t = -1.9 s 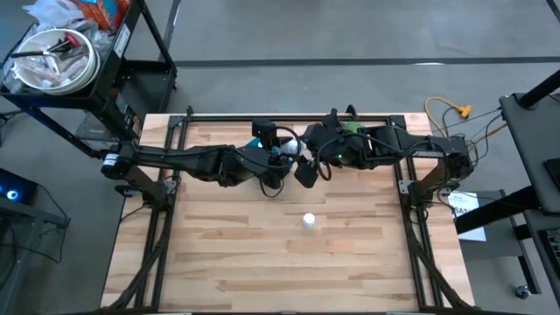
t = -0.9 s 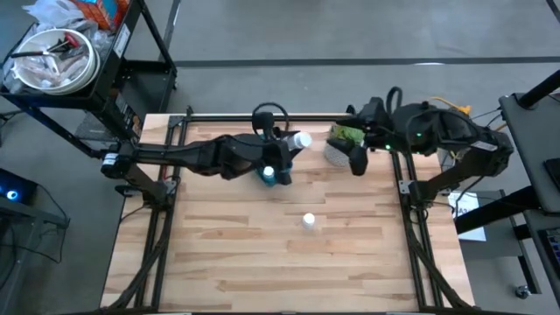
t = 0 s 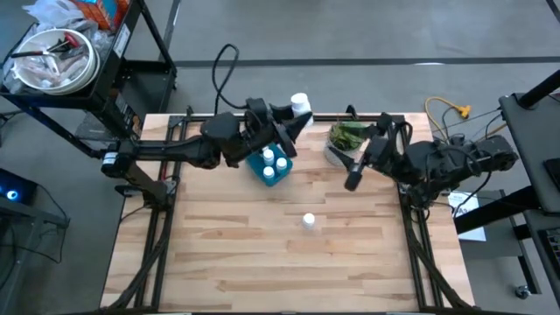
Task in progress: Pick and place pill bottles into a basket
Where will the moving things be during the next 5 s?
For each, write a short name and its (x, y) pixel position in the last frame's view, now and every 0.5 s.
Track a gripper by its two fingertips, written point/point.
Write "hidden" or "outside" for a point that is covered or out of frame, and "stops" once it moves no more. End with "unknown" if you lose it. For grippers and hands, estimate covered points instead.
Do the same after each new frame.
white pill bottle: (302, 108) (304, 95) (307, 96) (306, 93) (306, 92) (307, 92) (307, 94) (308, 97) (308, 98) stops
robot's left gripper: (304, 104)/(311, 111) (307, 91)/(310, 92) (309, 90)/(311, 90) (310, 91)/(311, 91) (308, 86)/(310, 86) (311, 89)/(313, 89) (312, 91)/(312, 91) (314, 95)/(314, 94) (314, 96)/(314, 94) (317, 99)/(317, 96) (317, 99)/(318, 97)
robot's right gripper: (329, 146)/(338, 129) (322, 129)/(335, 112) (318, 127)/(332, 109) (314, 130)/(330, 107) (312, 124)/(327, 102) (310, 124)/(324, 103) (315, 123)/(328, 103) (311, 123)/(323, 105) (311, 118)/(322, 100) stops

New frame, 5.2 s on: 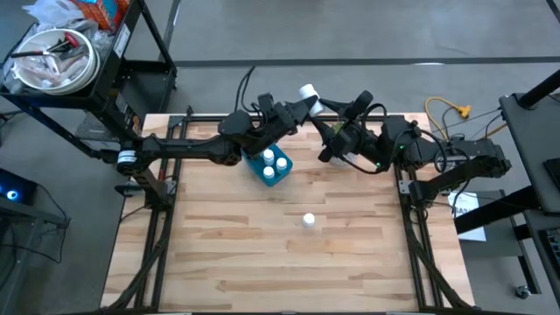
white pill bottle: (311, 101) (311, 100) (311, 99) (311, 99) (311, 100) (312, 102) (315, 106) (318, 110) (321, 124) (322, 132) (322, 133)
robot's left gripper: (316, 98)/(317, 96) (316, 98)/(317, 95) (317, 99)/(317, 96) (317, 99)/(317, 96) (317, 98)/(318, 97) (318, 99)/(318, 97) (316, 96)/(317, 96) (324, 109)/(323, 109) (328, 142)/(328, 150) (327, 122)/(328, 133) (328, 126)/(328, 137)
robot's right gripper: (311, 115)/(319, 101) (311, 115)/(319, 101) (312, 114)/(320, 100) (313, 112)/(319, 101) (314, 113)/(321, 102) (314, 114)/(321, 103) (327, 108)/(335, 97) (329, 123)/(335, 110) (345, 147)/(346, 134) (339, 142)/(341, 130) (331, 156)/(331, 137)

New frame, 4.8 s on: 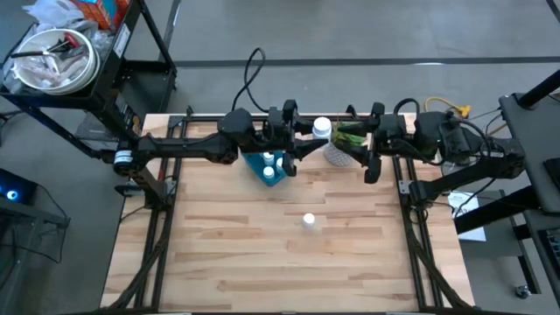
white pill bottle: (321, 131) (322, 136) (323, 139) (323, 139) (323, 139) (323, 141) (326, 139) (334, 138) (343, 133) (332, 144) (316, 158)
robot's left gripper: (328, 126)/(328, 136) (329, 133)/(329, 143) (330, 136)/(329, 146) (330, 139)/(329, 149) (330, 140)/(329, 151) (330, 140)/(329, 152) (330, 138)/(330, 150) (329, 137)/(329, 150) (324, 140)/(323, 158) (302, 140)/(301, 162) (300, 144)/(299, 166)
robot's right gripper: (336, 144)/(338, 131) (325, 155)/(326, 134) (319, 153)/(321, 138) (319, 150)/(320, 140) (319, 150)/(319, 140) (320, 149)/(321, 139) (327, 146)/(329, 136) (333, 146)/(334, 137) (346, 138)/(349, 129) (332, 157)/(334, 147) (319, 164)/(320, 155)

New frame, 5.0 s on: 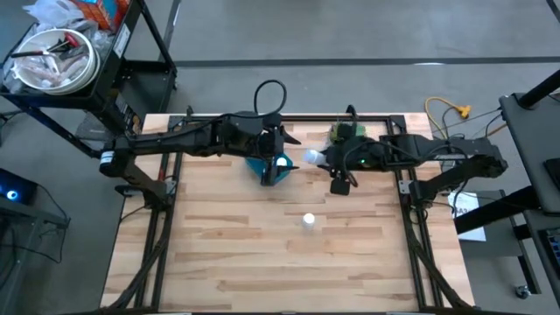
white pill bottle: (316, 158) (309, 159) (305, 160) (304, 160) (303, 159) (303, 159) (301, 160) (279, 158) (268, 156) (260, 154) (252, 152)
robot's left gripper: (300, 144)/(299, 166) (301, 147)/(300, 168) (300, 150)/(299, 170) (301, 153)/(299, 167) (302, 152)/(301, 166) (302, 153)/(302, 163) (301, 154)/(301, 164) (276, 152)/(276, 162) (259, 147)/(260, 156) (251, 145)/(253, 153) (250, 143)/(252, 150)
robot's right gripper: (319, 164)/(320, 155) (311, 165)/(312, 155) (309, 166)/(309, 157) (309, 167)/(309, 157) (309, 166)/(309, 157) (309, 166)/(309, 157) (309, 171)/(310, 153) (326, 154)/(333, 131) (347, 143)/(356, 123) (347, 145)/(356, 125) (344, 146)/(354, 127)

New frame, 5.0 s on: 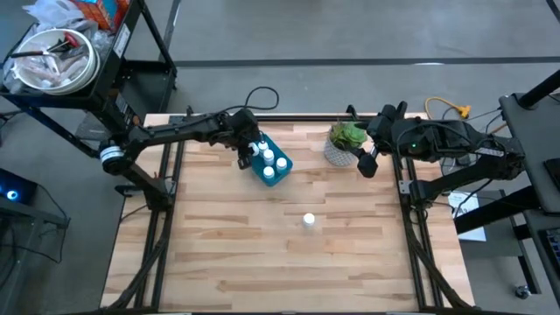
robot's left gripper: (250, 143)/(252, 150) (250, 146)/(252, 153) (251, 149)/(253, 157) (251, 148)/(253, 157) (254, 141)/(256, 151) (275, 163)/(275, 175) (304, 182)/(303, 194) (311, 198)/(309, 211) (311, 200)/(308, 216) (313, 205)/(310, 220) (312, 212)/(309, 227)
robot's right gripper: (344, 146)/(354, 127) (344, 147)/(354, 129) (343, 148)/(352, 129) (343, 148)/(352, 129) (344, 149)/(354, 130) (345, 170)/(352, 152) (340, 188)/(346, 171) (341, 192)/(347, 175) (344, 188)/(351, 172) (345, 184)/(353, 168) (347, 183)/(354, 168)

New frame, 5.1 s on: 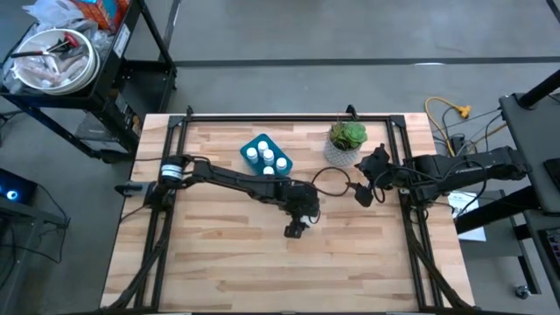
white pill bottle: (308, 221) (308, 221) (308, 221) (308, 221) (308, 221) (309, 217) (305, 201) (294, 179) (272, 164) (262, 160) (261, 156)
robot's left gripper: (312, 212)/(309, 226) (311, 212)/(308, 227) (310, 213)/(307, 228) (311, 212)/(308, 227) (310, 214)/(308, 224) (310, 215)/(309, 223) (310, 198)/(309, 207) (299, 176)/(299, 185) (274, 160)/(275, 168) (258, 155)/(261, 163) (257, 149)/(261, 157)

